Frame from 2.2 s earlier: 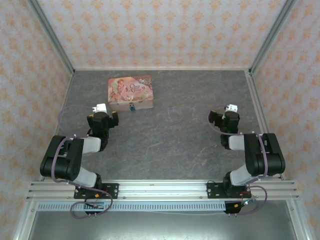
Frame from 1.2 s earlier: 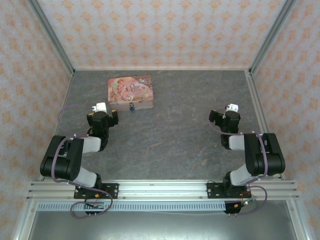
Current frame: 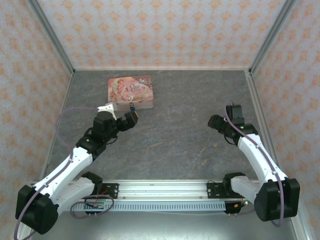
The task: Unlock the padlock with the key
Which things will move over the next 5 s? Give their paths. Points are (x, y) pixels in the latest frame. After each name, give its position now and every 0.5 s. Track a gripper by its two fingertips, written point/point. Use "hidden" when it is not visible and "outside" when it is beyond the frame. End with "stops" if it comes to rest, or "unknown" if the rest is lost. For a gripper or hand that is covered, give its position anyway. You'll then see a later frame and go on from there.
small silver key: hidden hidden hidden hidden hidden hidden (195, 106) (181, 104) (175, 106) stops
robot's left gripper: (120, 118)/(134, 113) (125, 119)/(140, 115) (126, 119)/(140, 114) (126, 119)/(140, 114) (126, 119)/(140, 114) (129, 114)/(143, 112) (152, 113)/(162, 118) (169, 111)/(176, 118) (173, 110)/(176, 115) (174, 111)/(176, 113) (174, 111)/(175, 111)
robot's right gripper: (213, 122)/(225, 128) (215, 141)/(221, 145) (214, 143)/(219, 145) (214, 144)/(217, 145) (215, 143)/(215, 144) (208, 132)/(208, 132) (198, 105)/(198, 105) (181, 105)/(181, 105) (177, 107)/(177, 107) stops

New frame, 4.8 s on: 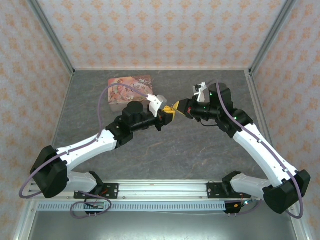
small silver key: (173, 106) (172, 106) hidden hidden hidden hidden hidden (173, 97) (171, 96) (169, 97) (168, 98)
robot's left gripper: (173, 110)/(175, 112) (173, 110)/(173, 110) (168, 111)/(168, 111) (168, 112)/(168, 112) (168, 112)/(168, 112) (167, 112)/(167, 112) (163, 109)/(166, 116) (151, 105)/(162, 111) (163, 96)/(169, 92) (165, 92)/(168, 89) (166, 92)/(167, 90)
robot's right gripper: (175, 107)/(175, 107) (175, 107)/(175, 108) (177, 105)/(181, 109) (173, 108)/(177, 113) (172, 110)/(173, 113) (172, 111)/(172, 111) (174, 111)/(174, 111) (176, 104)/(176, 104) (172, 96)/(172, 96) stops

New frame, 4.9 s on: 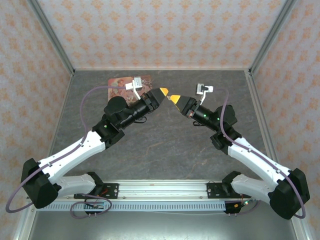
small silver key: (169, 97) (168, 100) (168, 102) (167, 104) (167, 105) (167, 106) (167, 106) (169, 106) (175, 109) (183, 114) (190, 118)
robot's left gripper: (166, 92)/(167, 90) (166, 91)/(166, 91) (166, 92)/(166, 92) (168, 98)/(168, 98) (168, 99)/(168, 99) (169, 99)/(169, 99) (169, 98)/(169, 98) (167, 97)/(169, 98) (134, 90)/(147, 90) (137, 85)/(151, 84) (143, 89)/(155, 89)
robot's right gripper: (172, 97)/(172, 97) (171, 97)/(171, 97) (178, 103)/(179, 103) (172, 106)/(174, 106) (170, 105)/(171, 105) (168, 106)/(169, 106) (169, 107)/(169, 107) (169, 107)/(169, 107) (180, 115)/(180, 115) (191, 122)/(191, 123) (194, 124)/(194, 124)

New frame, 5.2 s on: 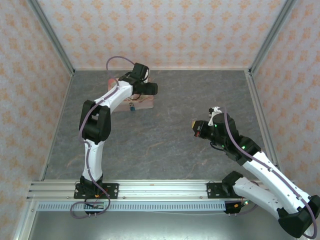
pink illustrated tin box: (130, 93) (138, 99) (153, 110) (162, 116) stops
small blue padlock: (132, 107) (134, 113) (143, 125) (150, 132) hidden hidden hidden hidden hidden hidden hidden
small silver key: (194, 120) (198, 121) (206, 123) (205, 123) (194, 121) (183, 120) (174, 117) (171, 116) stops
robot's left gripper: (143, 90)/(154, 90) (149, 98)/(160, 100) (162, 117)/(173, 120) (171, 120)/(182, 124) (149, 112)/(162, 116) (137, 131)/(148, 132) (143, 130)/(152, 132) (145, 132)/(153, 133) (147, 131)/(153, 132) (151, 131)/(155, 132) (153, 132)/(156, 133)
robot's right gripper: (194, 124)/(195, 124) (198, 125)/(199, 125) (208, 125)/(208, 125) (208, 129)/(209, 129) (197, 128)/(197, 128) (183, 126)/(183, 126) (175, 117)/(175, 117) stops

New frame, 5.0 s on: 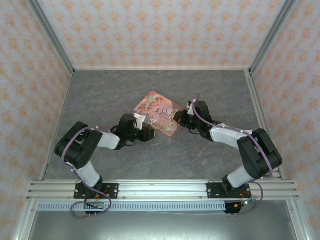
small silver key: (171, 116) (171, 116) (171, 116) (173, 116) (173, 119) (167, 131) (165, 132) (164, 132) (163, 131) stops
robot's left gripper: (153, 132)/(156, 133) (151, 130)/(155, 131) (151, 129)/(155, 130) (151, 129)/(154, 129) (154, 126)/(156, 126) (154, 126)/(156, 125) stops
robot's right gripper: (173, 117)/(174, 117) (173, 117)/(174, 117) (173, 117)/(174, 117) (174, 116)/(174, 117) (175, 119)/(176, 119) (168, 134)/(168, 134) (167, 134)/(167, 134) (165, 133)/(165, 133) stops

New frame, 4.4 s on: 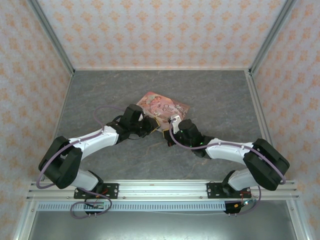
pink illustrated tin box: (162, 113) (161, 113) (161, 112) (161, 112) (161, 112) (161, 112) (161, 111) (159, 109) stops
robot's right gripper: (164, 131)/(164, 131) (163, 131)/(164, 131) (163, 131)/(163, 131) (163, 130)/(163, 130) (163, 129)/(163, 129) (164, 127)/(164, 127) (162, 127)/(162, 127) (162, 126)/(162, 126) stops

